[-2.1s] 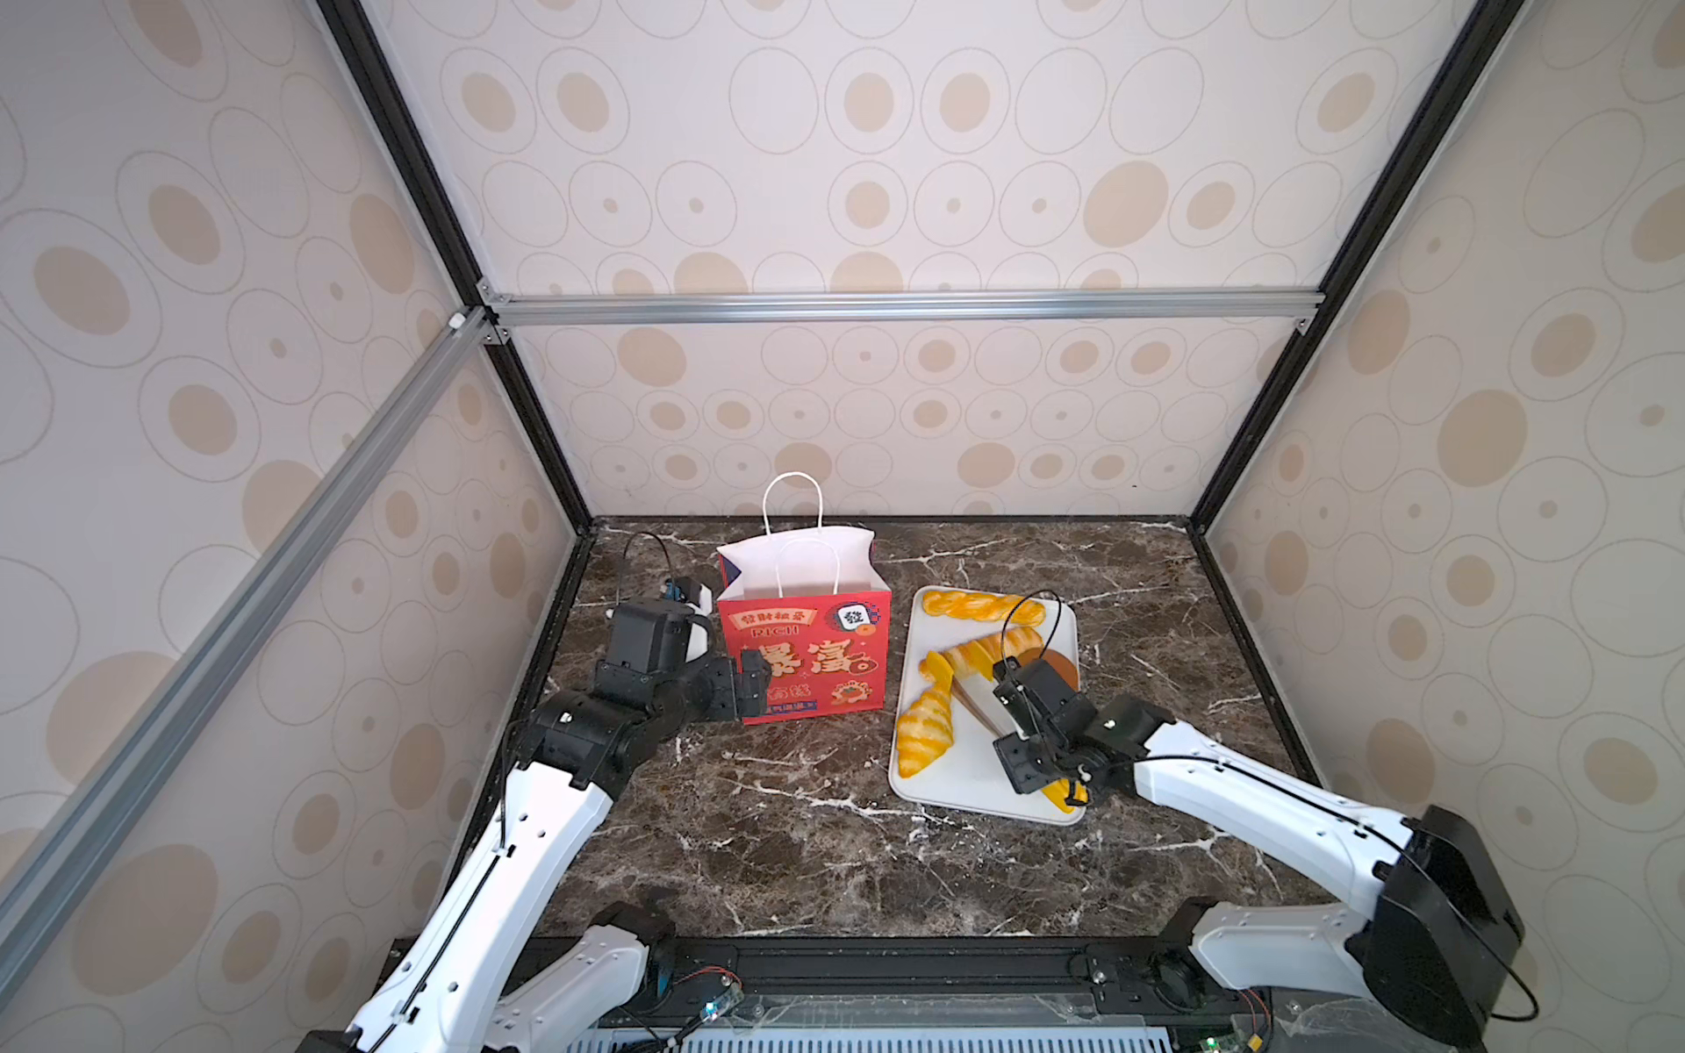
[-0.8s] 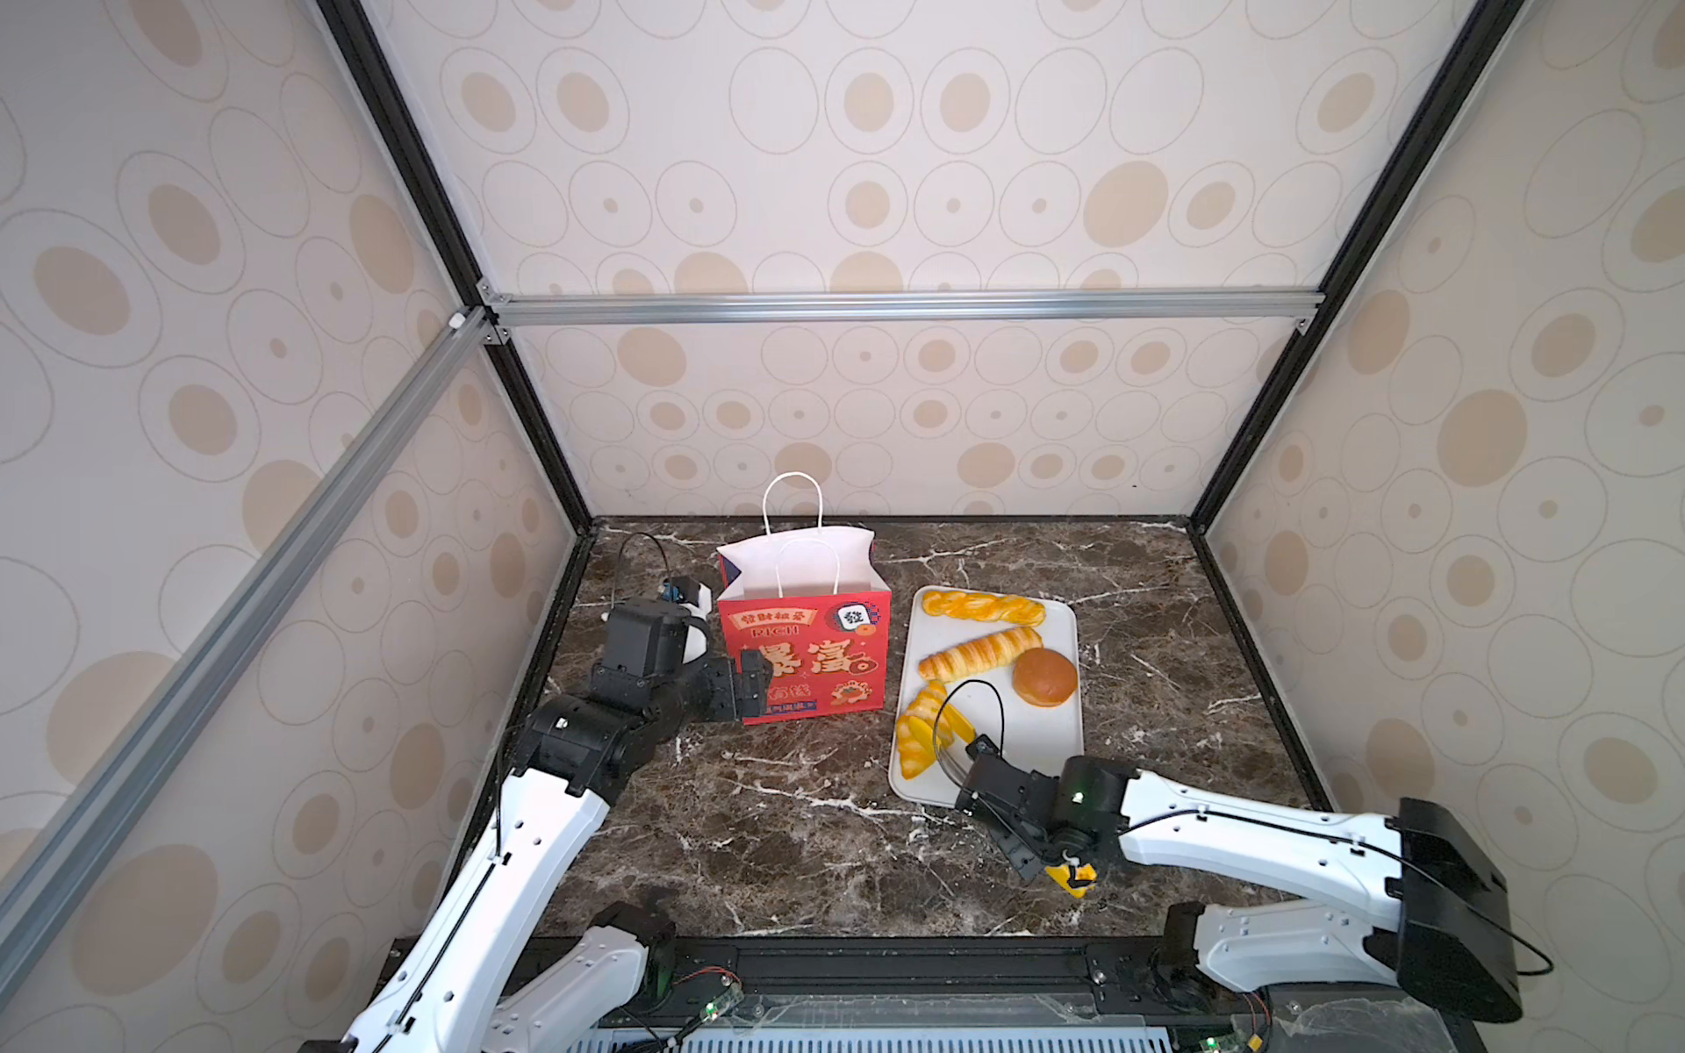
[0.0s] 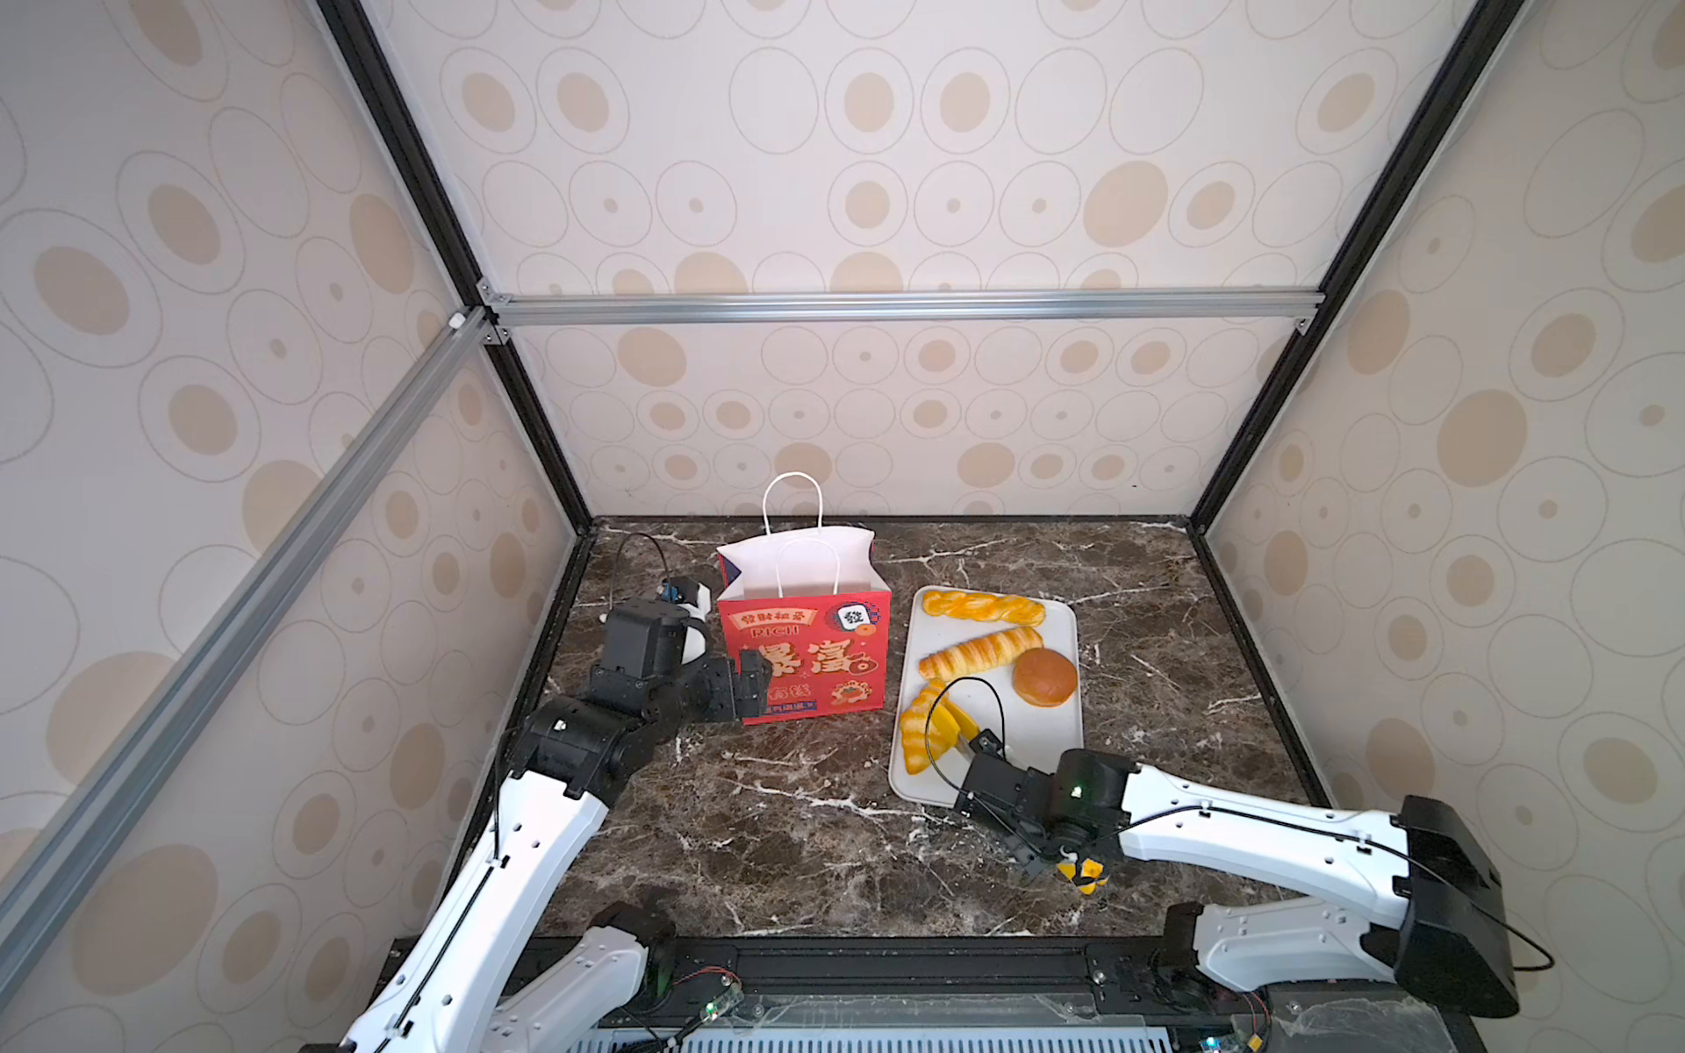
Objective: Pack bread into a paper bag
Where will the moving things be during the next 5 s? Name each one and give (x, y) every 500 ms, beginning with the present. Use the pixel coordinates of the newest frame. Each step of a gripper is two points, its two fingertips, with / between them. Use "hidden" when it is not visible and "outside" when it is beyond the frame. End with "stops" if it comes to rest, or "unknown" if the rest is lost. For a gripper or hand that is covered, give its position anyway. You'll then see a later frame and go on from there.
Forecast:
yellow-tipped metal tongs: (1006, 795) (1019, 777) (1014, 769) (990, 798) (990, 798) (990, 798) (982, 813) (956, 827) (964, 832) (979, 829) (1011, 832)
croissant: (924, 729) (924, 734) (927, 734) (929, 732) (929, 732) (929, 732) (929, 732) (927, 734) (914, 742) (924, 756) (943, 763)
robot's right gripper: (1027, 827)/(1051, 808) (1041, 806)/(1051, 798) (1026, 801)/(1035, 794) (971, 853)/(1014, 808) (995, 852)/(1051, 809) (1002, 857)/(1059, 824) (986, 859)/(1038, 823) (965, 879)/(1012, 830) (977, 869)/(1008, 838) (998, 868)/(1028, 835) (1022, 865)/(1050, 833)

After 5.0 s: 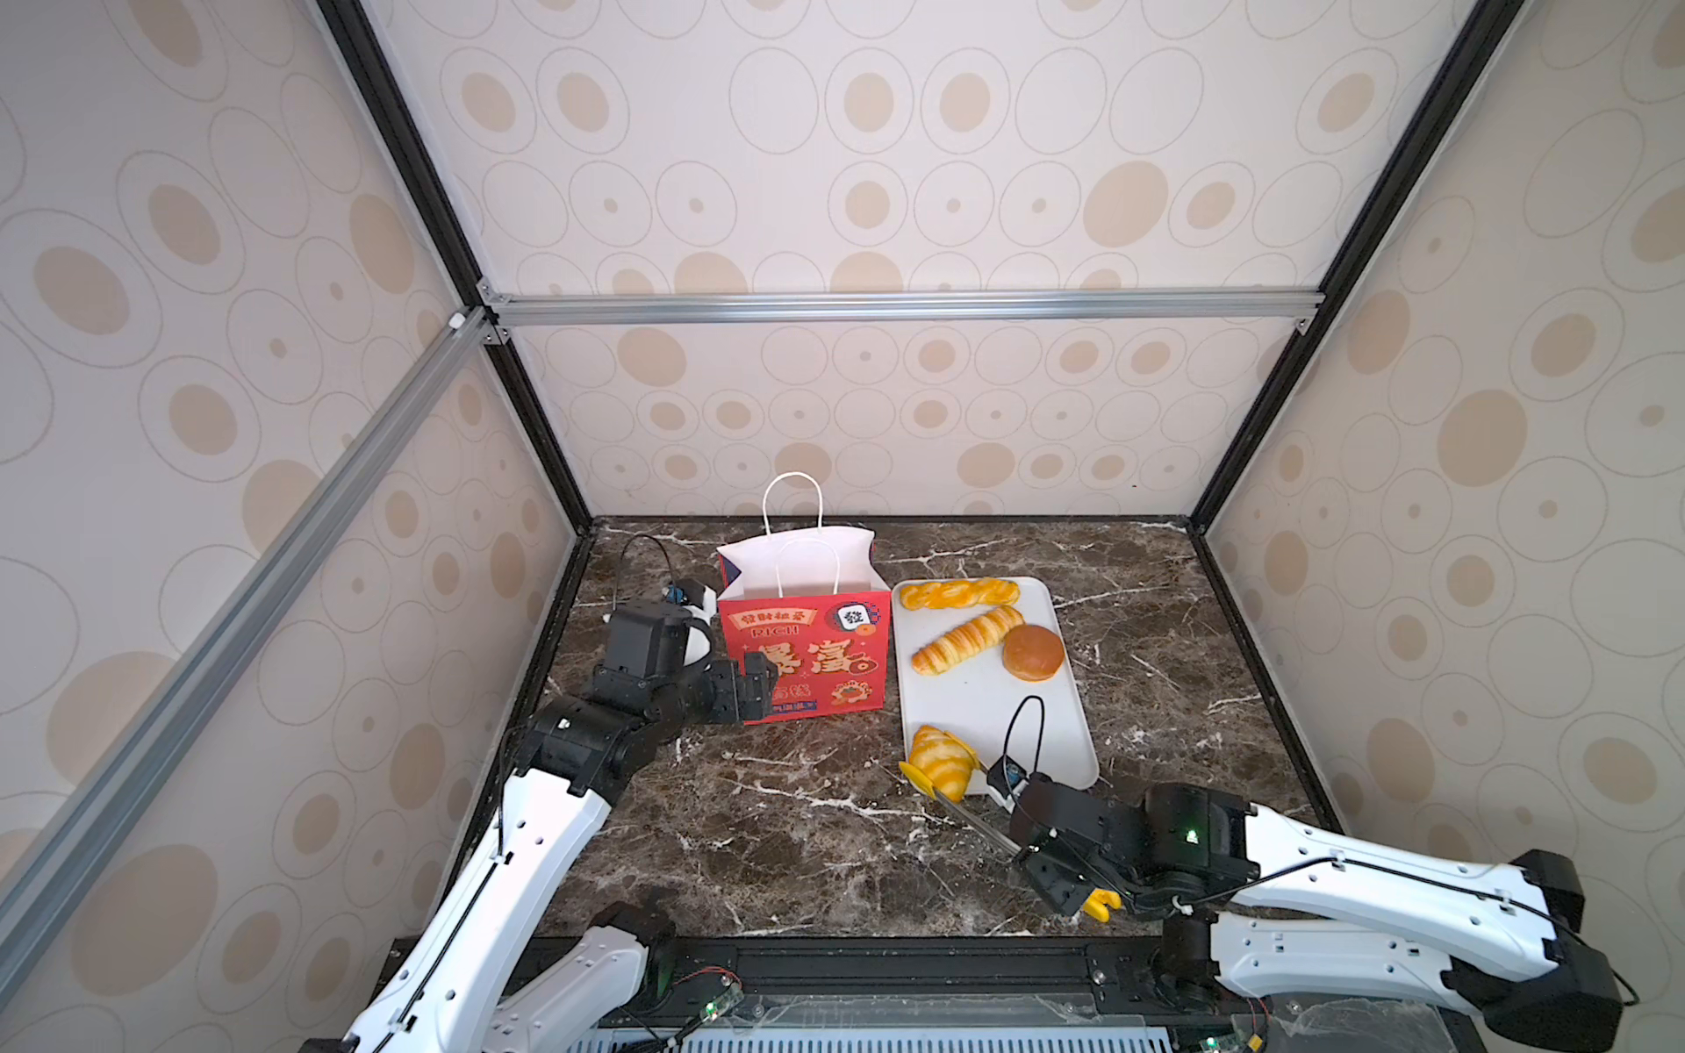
yellow-tipped metal tongs: (1011, 832) (1014, 679) (924, 600) (921, 600) (918, 600) (926, 603) (951, 609) (967, 613) (939, 612) (927, 624) (1024, 659)
croissant: (943, 763) (948, 592) (848, 529) (842, 537) (836, 545) (832, 551) (830, 552) (827, 554) (816, 560) (806, 566) hidden
robot's right gripper: (1022, 865)/(1050, 833) (1025, 728)/(1061, 696) (926, 623)/(955, 593) (905, 631)/(932, 602) (914, 639)/(947, 602) (926, 638)/(961, 601) (963, 623)/(989, 598) (960, 631)/(985, 607) (944, 636)/(968, 609) (931, 640)/(954, 608) (1031, 688)/(1063, 666)

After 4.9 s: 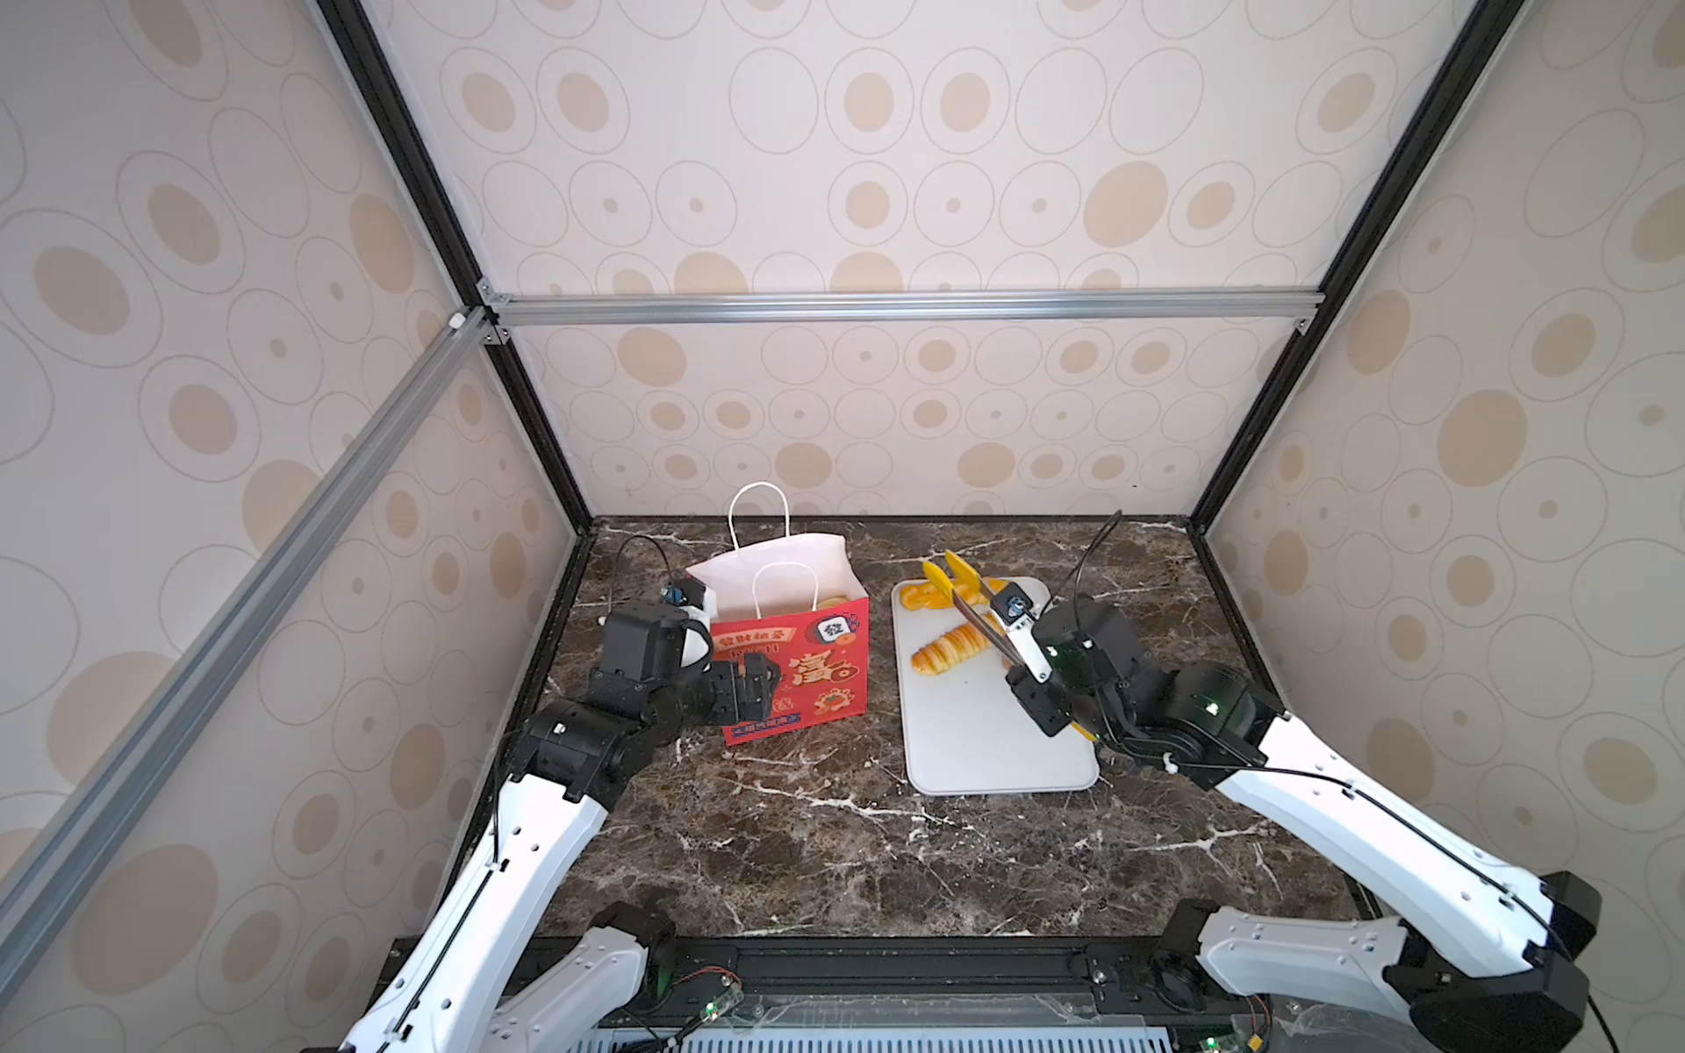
yellow-tipped metal tongs: (1014, 648) (1066, 704) (1106, 736) (1127, 734) (1126, 734) (1125, 734) (1116, 758) (1099, 747) (1009, 754) (940, 773) (931, 786)
robot's left gripper: (709, 676)/(776, 670) (710, 676)/(777, 670) (711, 675)/(778, 670) (712, 675)/(779, 669) (712, 675)/(779, 670) (714, 676)/(780, 670) (714, 676)/(780, 670) (742, 678)/(800, 675) (820, 689)/(861, 710) (902, 705)/(933, 733) (878, 687)/(898, 706)
robot's right gripper: (1016, 669)/(1046, 645) (1043, 716)/(1081, 696) (1069, 714)/(1121, 698) (1044, 746)/(1098, 729) (1036, 724)/(1070, 709) (1039, 715)/(1059, 705) (1049, 717)/(1052, 716) (1049, 680)/(1051, 680) (947, 680)/(948, 679) (890, 726)/(890, 724) (899, 737)/(899, 735)

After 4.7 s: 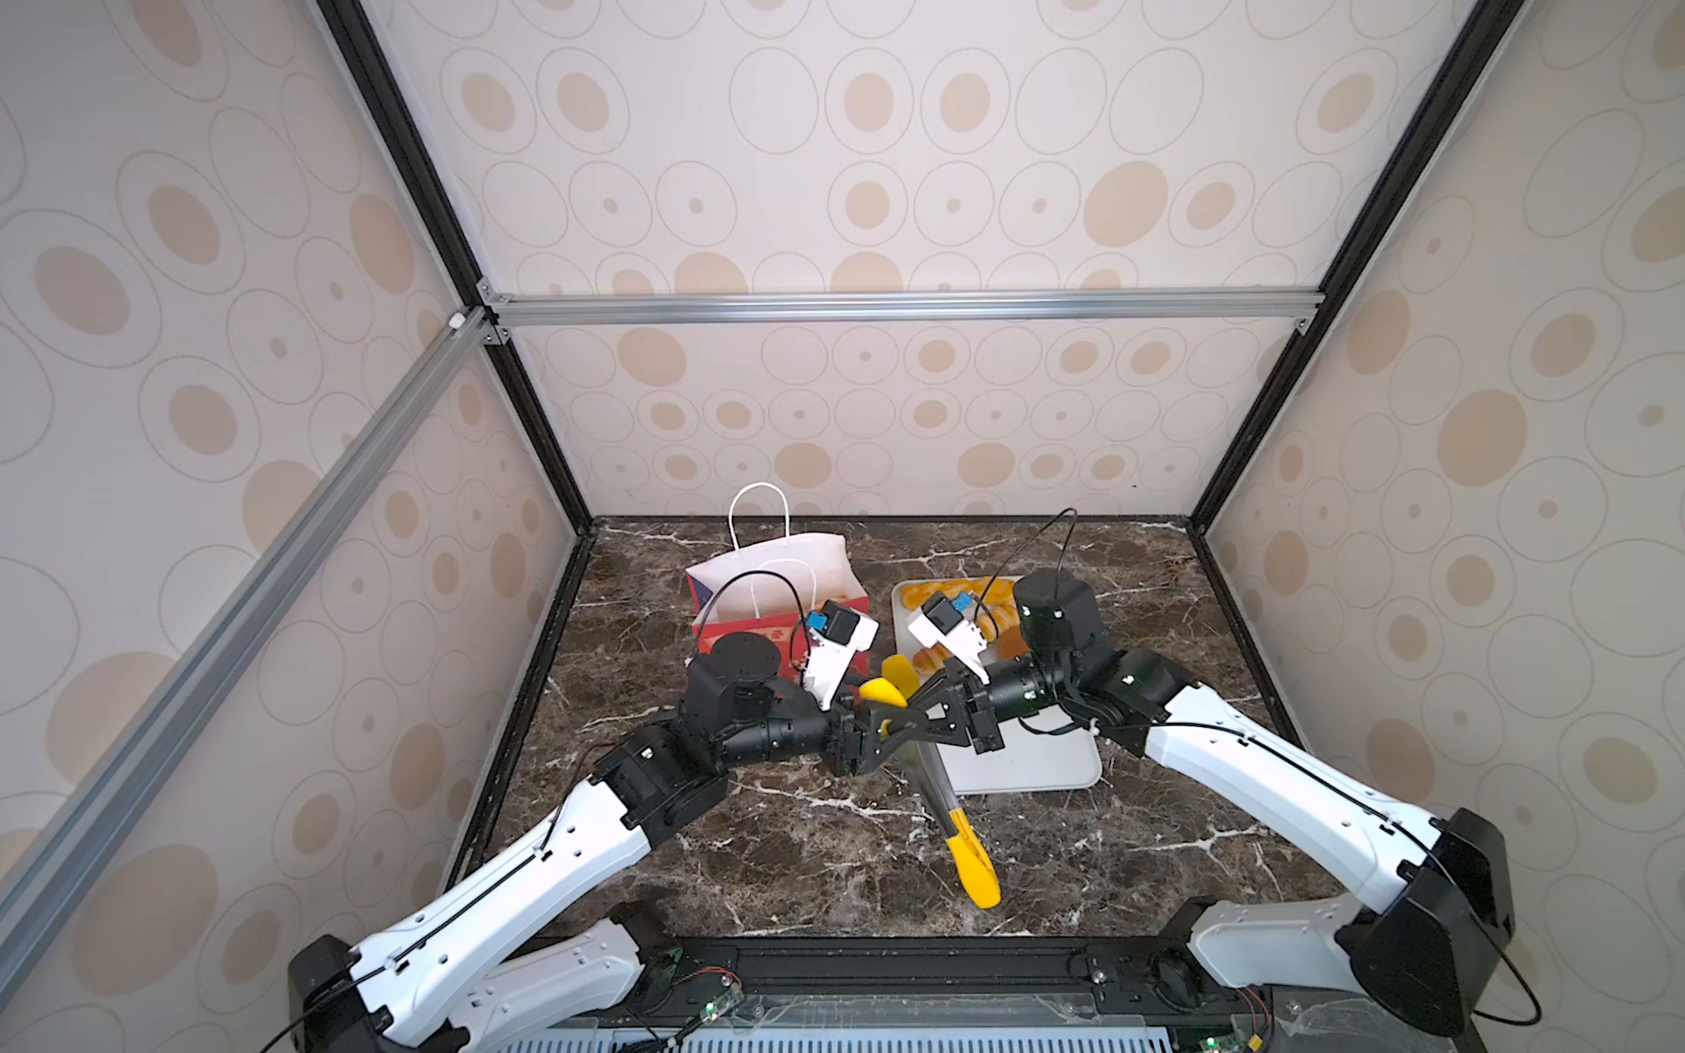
yellow-tipped metal tongs: (935, 782) (928, 788) (897, 781) (900, 811) (911, 820) (921, 810) (928, 811) (933, 815) (937, 827) (940, 808) (930, 812)
robot's left gripper: (900, 698)/(925, 722) (902, 692)/(911, 700) (888, 712)/(890, 714) (861, 761)/(861, 766) (868, 790)/(867, 796) (891, 750)/(891, 755) (899, 748)/(899, 753) (877, 755)/(878, 761) (908, 725)/(909, 730) (902, 711)/(903, 715) (880, 711)/(880, 715)
robot's right gripper: (892, 730)/(892, 729) (898, 739)/(898, 738) (919, 768)/(915, 726) (949, 764)/(939, 724) (950, 794)/(923, 750) (928, 835)/(903, 787) (913, 849)/(898, 795) (939, 856)/(914, 792) (924, 897)/(895, 824) (885, 881)/(884, 802) (884, 856)/(888, 799)

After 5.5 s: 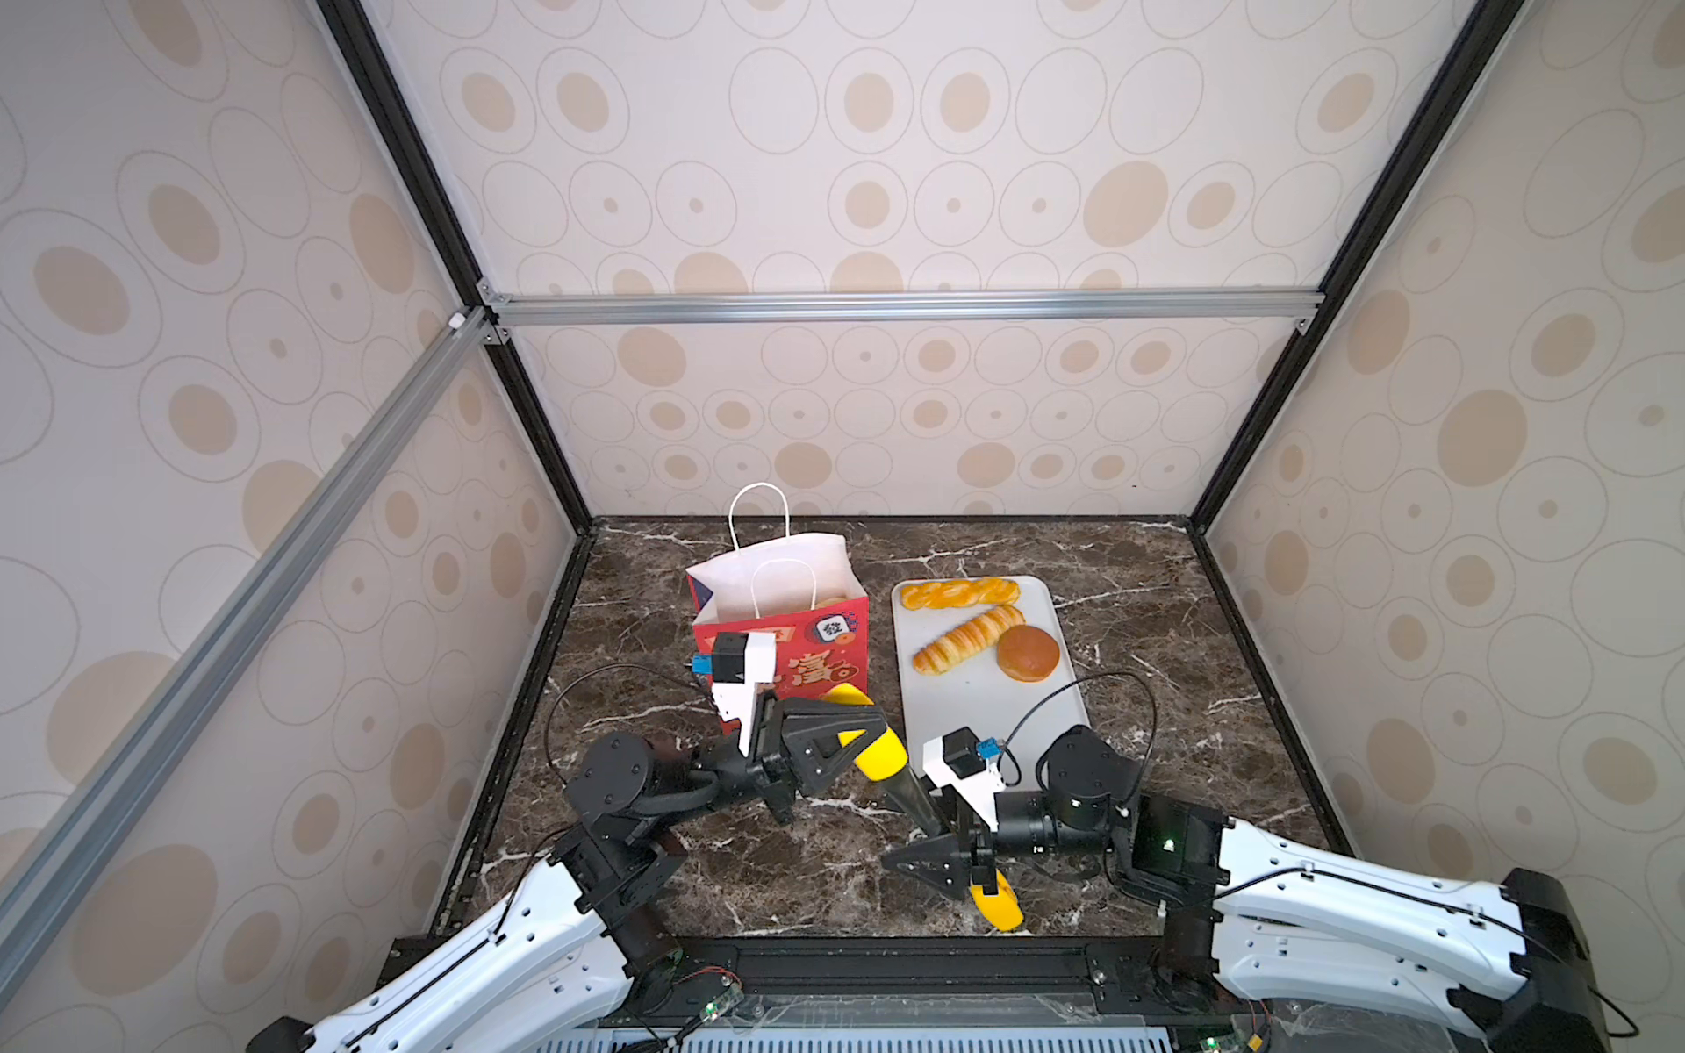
yellow-tipped metal tongs: (932, 816) (930, 819) (969, 770) (996, 751) (983, 750) (973, 750) (969, 750) (966, 746) (971, 747) (982, 756) (979, 758)
robot's left gripper: (878, 715)/(878, 719) (827, 679)/(844, 741) (662, 674)/(725, 709) (641, 705)/(711, 733) (647, 707)/(716, 737) (649, 707)/(717, 737) (651, 706)/(719, 738) stops
robot's right gripper: (886, 861)/(888, 809) (889, 881)/(891, 829) (942, 774)/(975, 742) (983, 774)/(1017, 751) (959, 768)/(997, 746) (945, 774)/(993, 743) (943, 776)/(991, 743) (941, 770)/(988, 737) (957, 775)/(1004, 738) (964, 781)/(1011, 741) (964, 785)/(998, 758)

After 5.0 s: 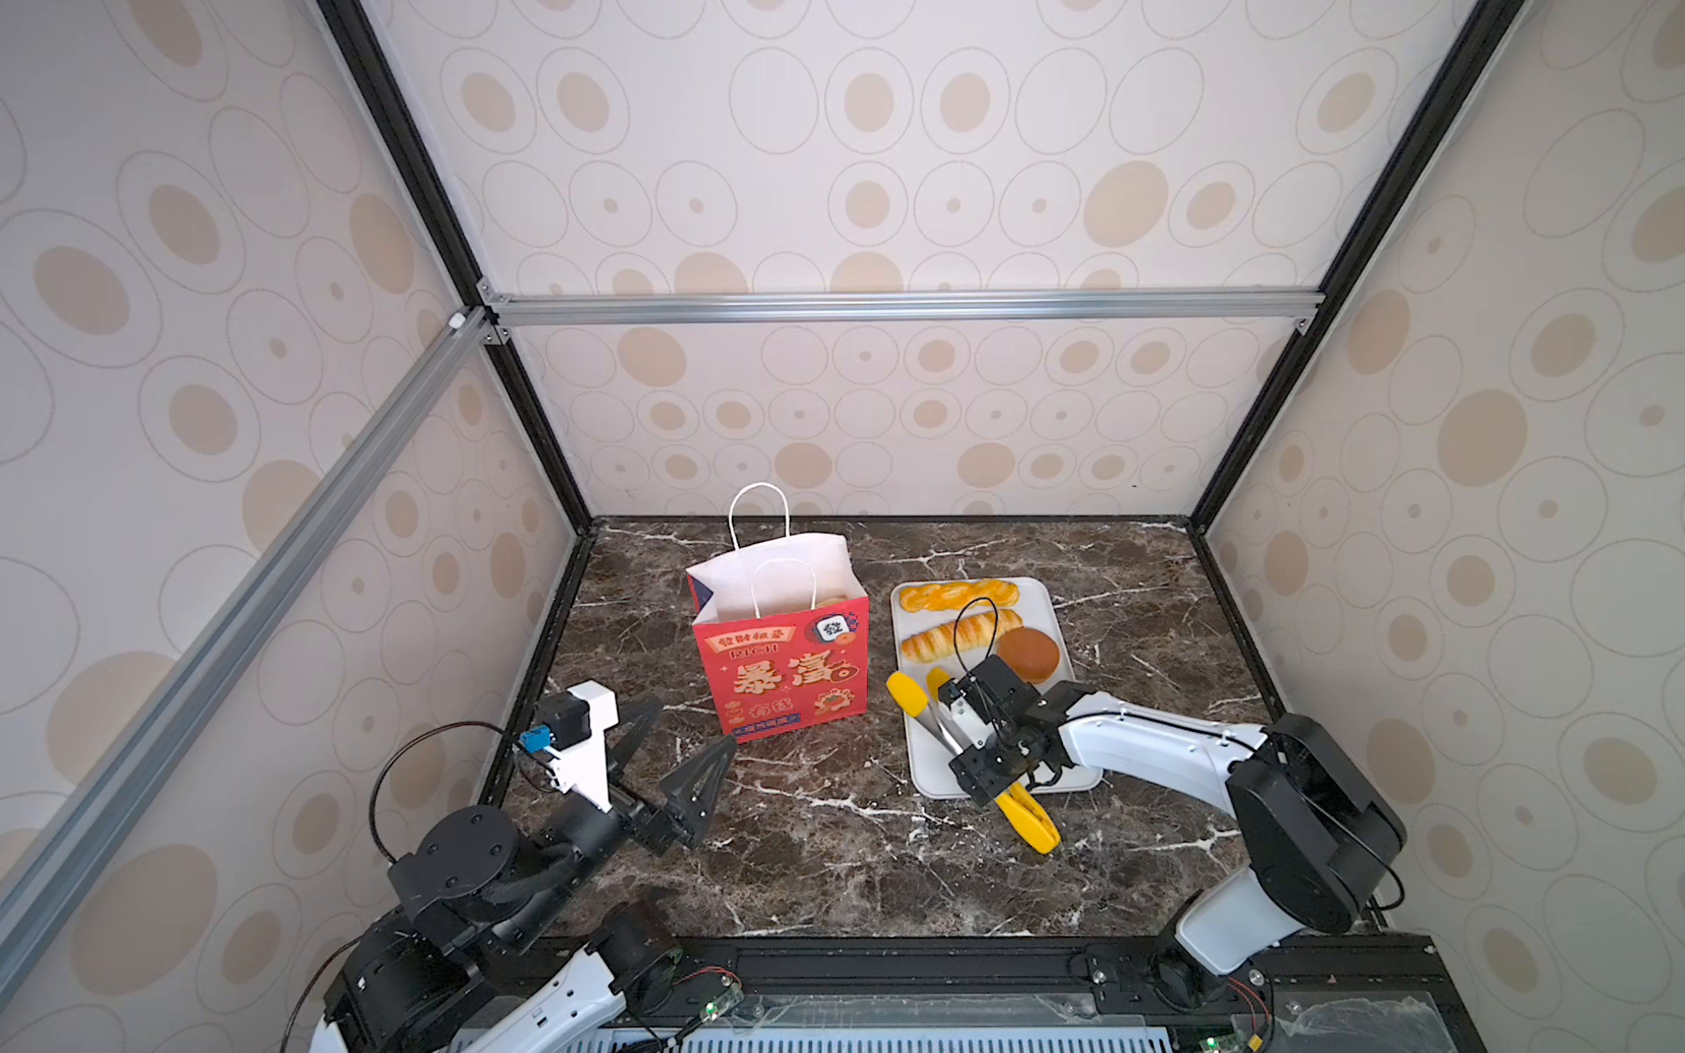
yellow-tipped metal tongs: (979, 758) (982, 753) (1016, 732) (996, 747) (972, 771) (961, 771) (940, 775) (920, 770) (903, 753) (918, 756) (945, 766)
robot's left gripper: (664, 706)/(731, 740) (669, 706)/(735, 741) (698, 704)/(762, 741) (701, 704)/(765, 741) stops
robot's right gripper: (964, 785)/(998, 758) (977, 773)/(985, 767) (997, 751)/(1036, 724) (973, 767)/(1025, 730) (975, 798)/(1025, 764) (963, 812)/(1006, 788) (936, 836)/(976, 786) (919, 819)/(961, 769) (907, 804)/(951, 757) (928, 810)/(959, 778) (967, 804)/(997, 774)

